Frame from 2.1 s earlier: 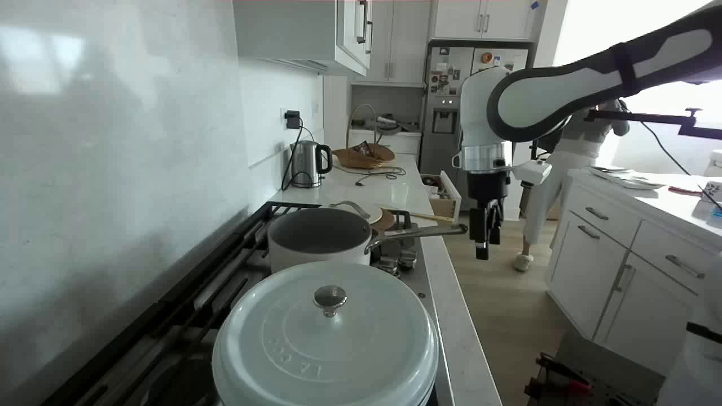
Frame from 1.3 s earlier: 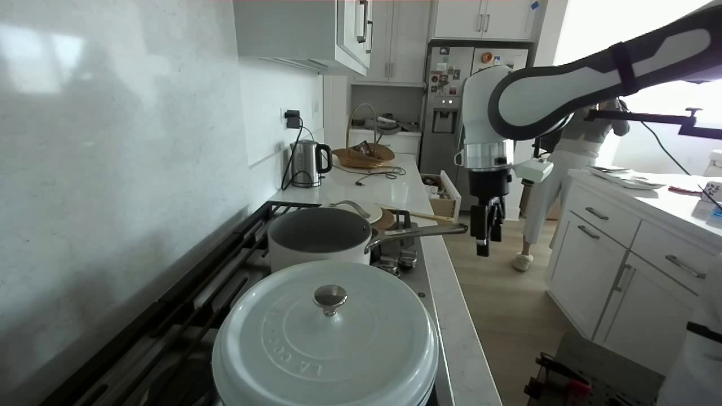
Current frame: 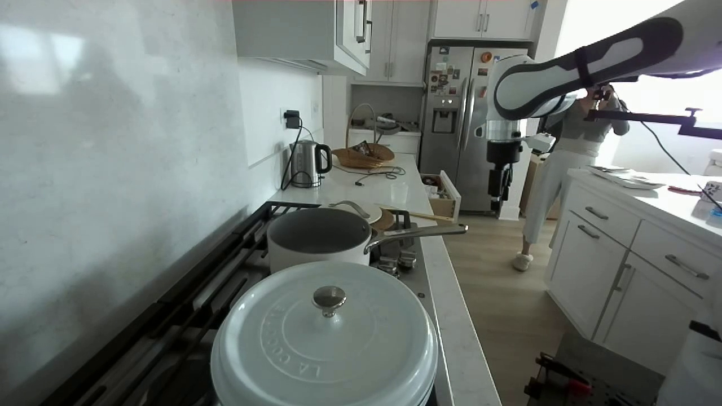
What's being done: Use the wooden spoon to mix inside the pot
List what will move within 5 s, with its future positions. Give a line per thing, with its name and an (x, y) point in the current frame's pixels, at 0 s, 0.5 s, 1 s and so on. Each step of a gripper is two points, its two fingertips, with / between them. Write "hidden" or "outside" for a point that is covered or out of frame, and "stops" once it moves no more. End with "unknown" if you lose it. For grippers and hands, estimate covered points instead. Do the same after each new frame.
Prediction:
gripper: (502, 200)/(495, 210) (485, 193)/(481, 203) (469, 195)/(465, 204) (457, 204)/(455, 214) (453, 212)/(451, 222) (451, 216)/(451, 225) (447, 215)/(447, 225) (441, 218)/(442, 228) (439, 221)/(440, 227) (438, 221)/(438, 222) (438, 217)/(438, 217)

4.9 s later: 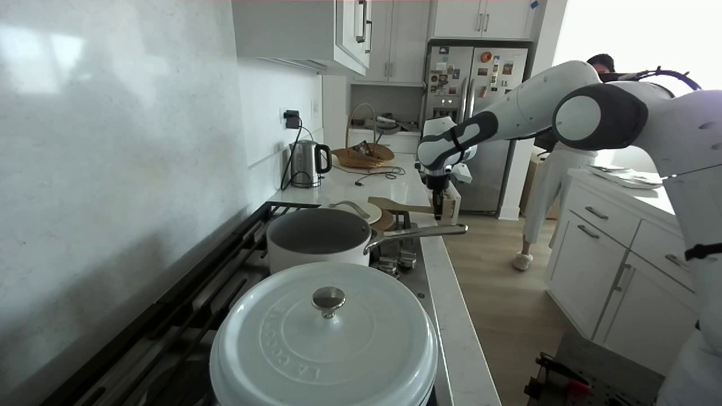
gripper: (438, 219)/(438, 220) (438, 206)/(438, 209) (440, 202)/(441, 211) (448, 208)/(450, 217) (451, 211)/(453, 220) (446, 209)/(451, 218) (441, 212)/(449, 222) (436, 213)/(443, 224) (437, 217)/(441, 224) (438, 219)/(440, 222) (437, 213)/(439, 217)

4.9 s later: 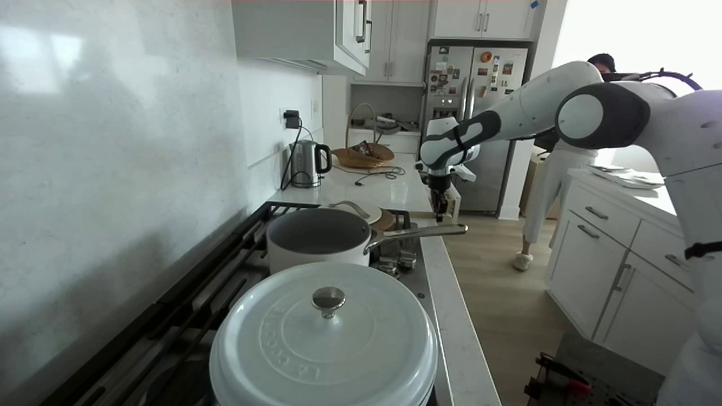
wooden spoon: (410, 213) (405, 182) (419, 176) (433, 172) (446, 168) (446, 168) (425, 160) (405, 146) (393, 131) (380, 122) (365, 115)
gripper: (437, 218)/(439, 221) (439, 190)/(440, 194) (456, 169)/(457, 174) (476, 157)/(478, 162) (480, 153)/(483, 159) (481, 154)/(483, 159) (457, 144)/(460, 149) (436, 114)/(441, 118) (423, 90)/(428, 94) (407, 82)/(413, 86) (393, 76)/(400, 80)

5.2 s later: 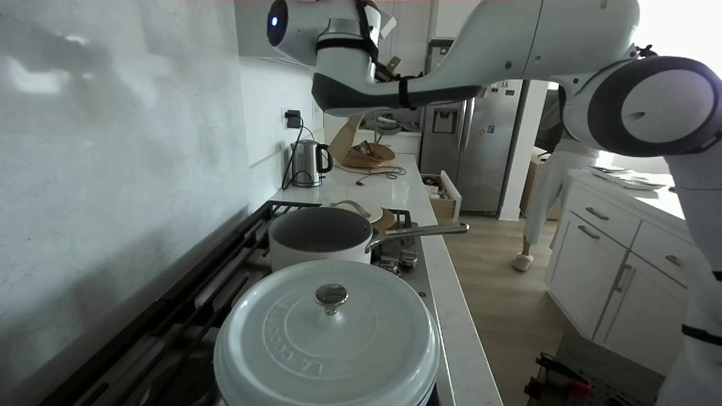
wooden spoon: (359, 113) (352, 118) (364, 124) (377, 130) (382, 139) (367, 156) (356, 169) (348, 183) (342, 193) hidden hidden
gripper: (386, 74)/(393, 79) (381, 75)/(388, 80) (392, 72)/(401, 76) (413, 61)/(424, 65) (413, 73)/(425, 77) (393, 87)/(404, 91) (376, 103)/(388, 106) (364, 118)/(375, 120) (343, 137)/(354, 139) (325, 143)/(337, 144) (312, 145)/(324, 146)

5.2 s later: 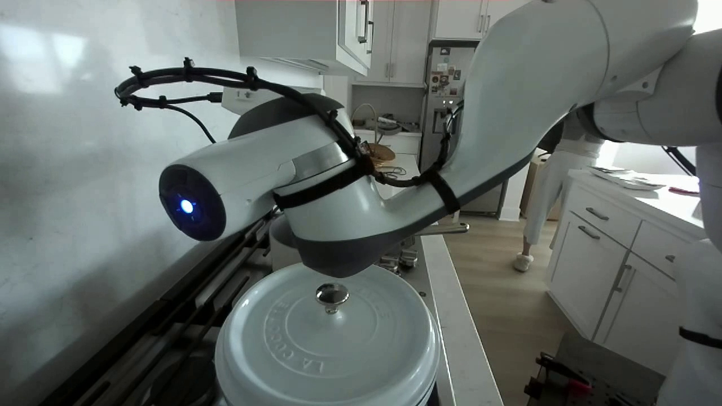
wooden spoon: hidden hidden hidden (364, 199) (347, 203) (334, 209) hidden hidden (325, 211) (342, 201) (359, 192)
gripper: (309, 145)/(322, 146) (330, 138)/(344, 139) (366, 130)/(381, 132) (375, 127)/(388, 129) (350, 142)/(362, 144) (317, 145)/(329, 146) (299, 149)/(312, 149) (296, 149)/(309, 150) (312, 145)/(326, 147) (348, 122)/(362, 124) (368, 114)/(382, 117)

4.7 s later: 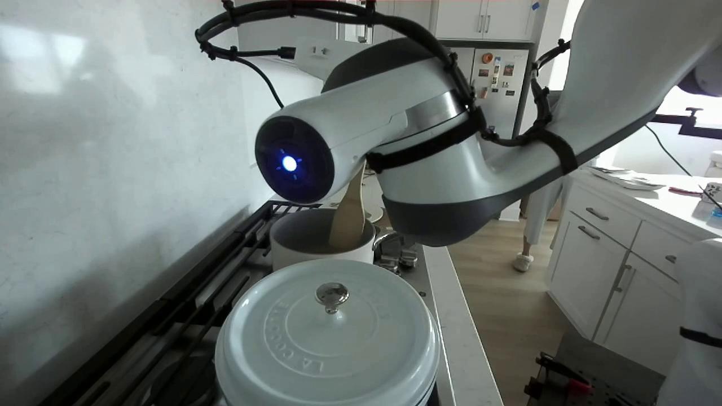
wooden spoon: (355, 193) (361, 191) (344, 204) (324, 207) (312, 214) (320, 208) (339, 196) (360, 192) stops
gripper: (362, 116)/(375, 118) (369, 120)/(382, 122) (350, 139)/(362, 140) (324, 146)/(336, 147) (309, 149)/(322, 151) (319, 149)/(333, 151) (348, 133)/(362, 136) (373, 124)/(386, 127) stops

